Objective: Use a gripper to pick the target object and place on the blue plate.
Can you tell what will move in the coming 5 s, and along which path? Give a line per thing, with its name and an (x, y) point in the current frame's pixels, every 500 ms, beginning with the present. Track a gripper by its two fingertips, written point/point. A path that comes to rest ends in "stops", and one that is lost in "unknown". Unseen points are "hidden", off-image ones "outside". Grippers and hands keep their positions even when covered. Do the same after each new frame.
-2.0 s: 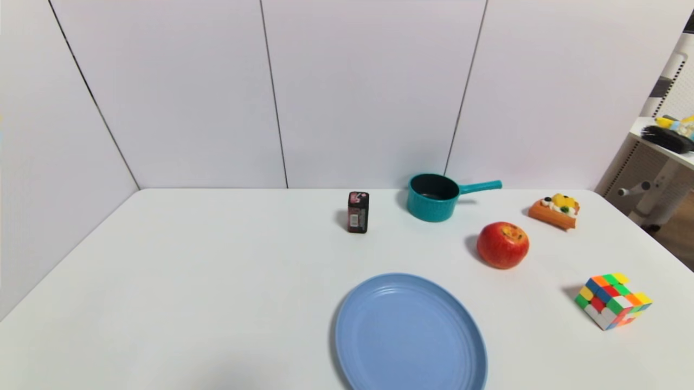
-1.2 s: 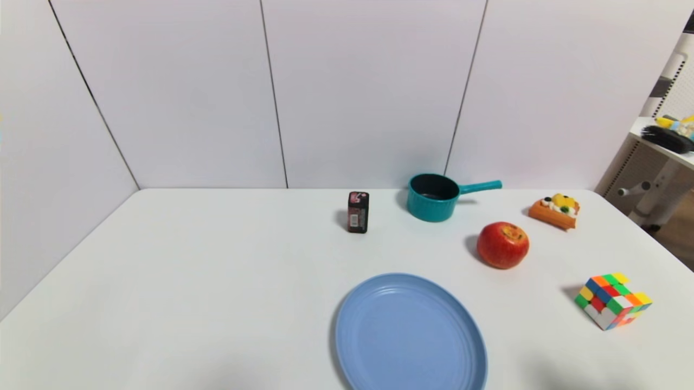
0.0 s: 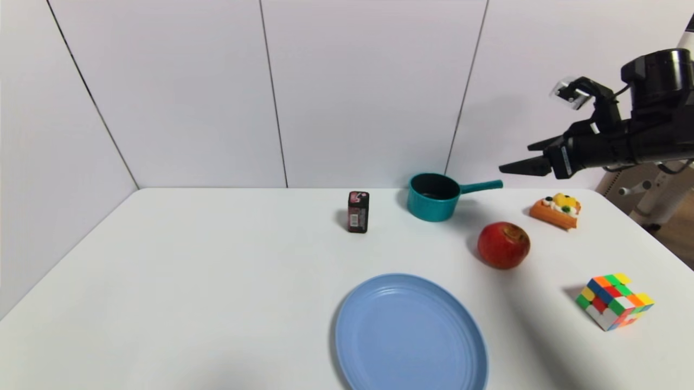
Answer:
teal saucepan: (440, 196) (440, 196) (440, 196) (440, 196) (440, 196) (440, 196) (440, 196) (440, 196) (440, 196) (438, 189) (437, 183)
robot's right gripper: (502, 166)/(529, 146) (478, 171)/(494, 145) (472, 179)/(482, 150) (476, 205)/(479, 172) (475, 206)/(479, 174) (473, 211)/(478, 179) (465, 205)/(471, 172) (465, 207)/(472, 173) (458, 206)/(465, 172) (460, 198)/(463, 180) (463, 192)/(464, 188)

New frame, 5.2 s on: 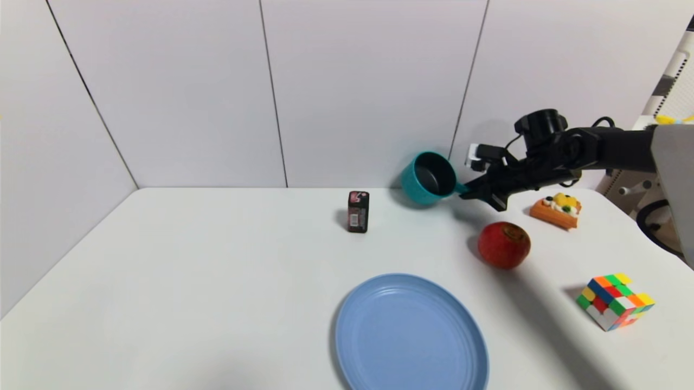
teal saucepan: (436, 180) (443, 177) (456, 184) (479, 225) (491, 320) (484, 360) (468, 354) (449, 339) (431, 324) (420, 319) (420, 319)
robot's right gripper: (463, 192)/(464, 188) (471, 185)/(472, 181) (492, 188)/(492, 183) (525, 241)/(524, 233) (543, 337)/(540, 324) (541, 384)/(536, 369) (501, 335)/(497, 323) (477, 322)/(474, 312) (471, 322)/(468, 312) (475, 330)/(464, 292) (516, 305)/(507, 245)

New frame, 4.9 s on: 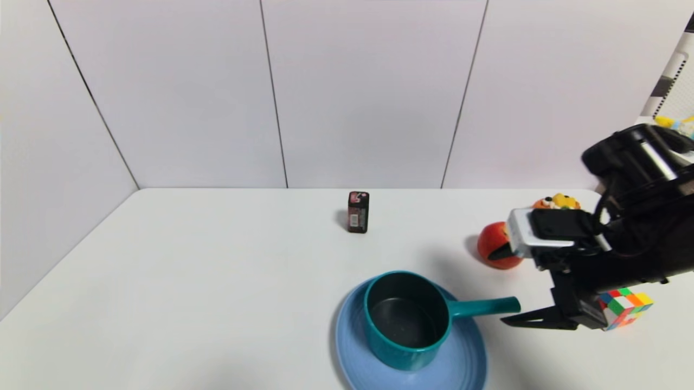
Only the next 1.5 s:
robot's right gripper: (504, 313)/(493, 256) (604, 299)/(623, 232) (674, 349)/outside outside

